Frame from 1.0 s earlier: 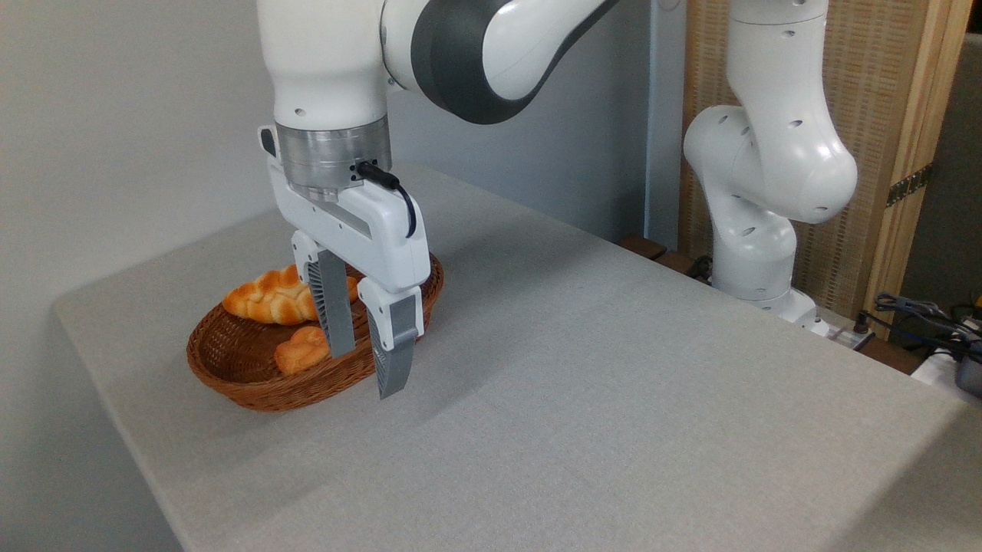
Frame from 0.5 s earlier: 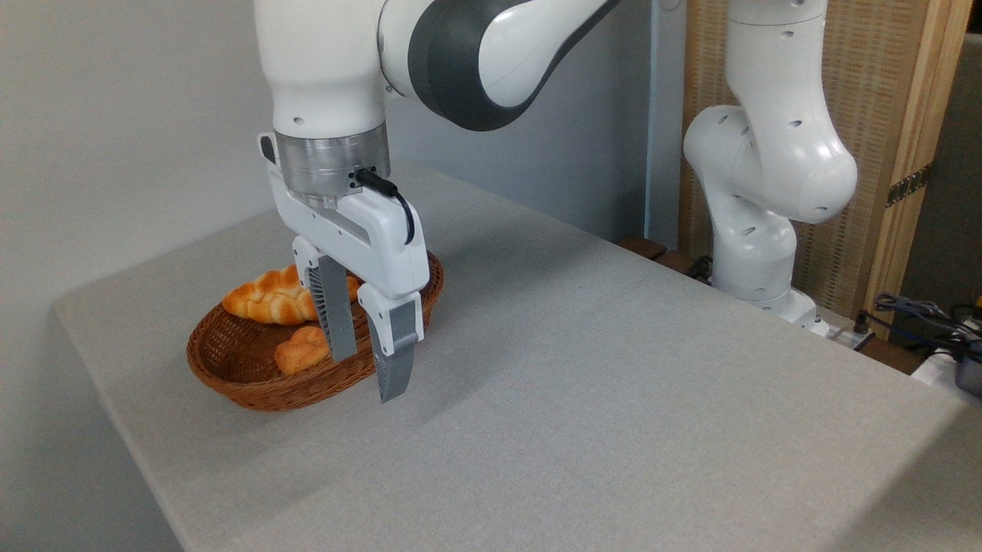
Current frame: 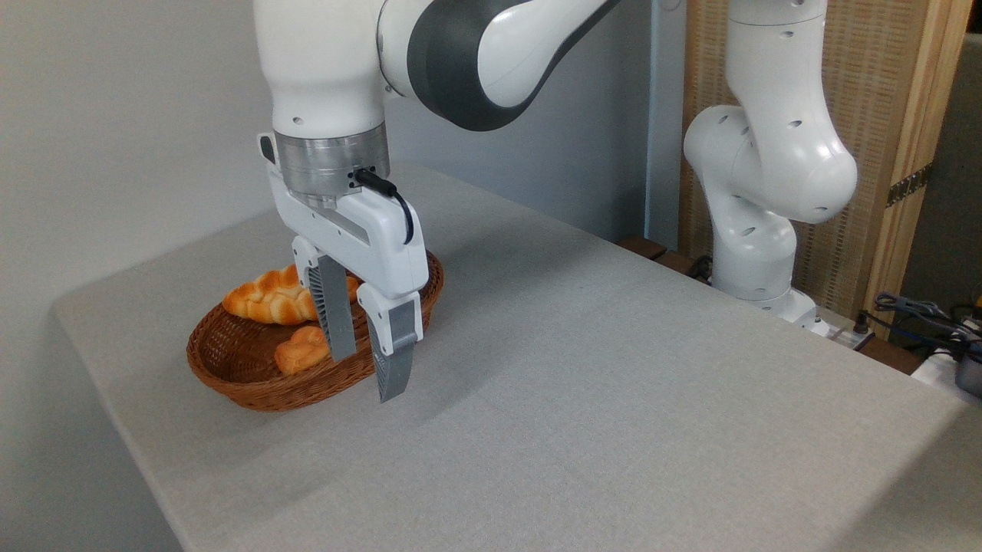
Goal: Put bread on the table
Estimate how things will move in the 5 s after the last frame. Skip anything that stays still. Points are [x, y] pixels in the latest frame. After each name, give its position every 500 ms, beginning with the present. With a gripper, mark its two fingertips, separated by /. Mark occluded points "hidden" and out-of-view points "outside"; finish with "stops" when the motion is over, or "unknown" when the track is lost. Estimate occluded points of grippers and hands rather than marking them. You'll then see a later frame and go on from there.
small round orange bread bun: [310, 353] [310, 353] [310, 353] [310, 353] [310, 353] [310, 353] [310, 353] [313, 356] [327, 365] [341, 374] [357, 388]
robot gripper: [391, 397]/[345, 357] [388, 396]/[344, 354] [358, 375]/[331, 335] [328, 354]/[319, 315] [306, 361]/[314, 319] [301, 370]/[316, 328] [301, 370]/[315, 331] [308, 365]/[315, 338] [329, 371]/[324, 347] [350, 377]/[333, 357] [355, 385]/[332, 359]

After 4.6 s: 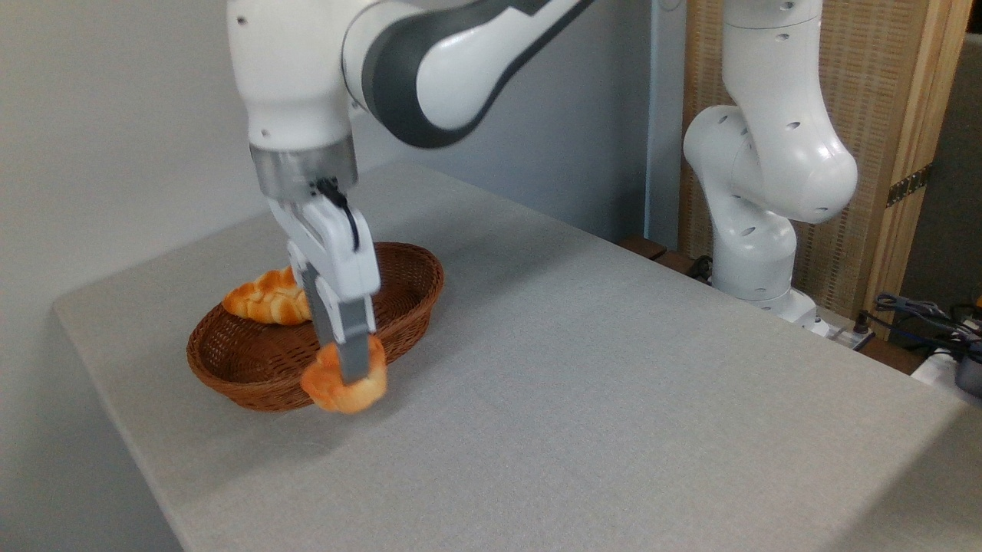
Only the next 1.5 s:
small round orange bread bun: [344, 376] [360, 391] [376, 406] [393, 422]
robot gripper: [354, 379]/[334, 359] [355, 387]/[331, 359] [356, 395]/[327, 360] [358, 403]/[324, 360]

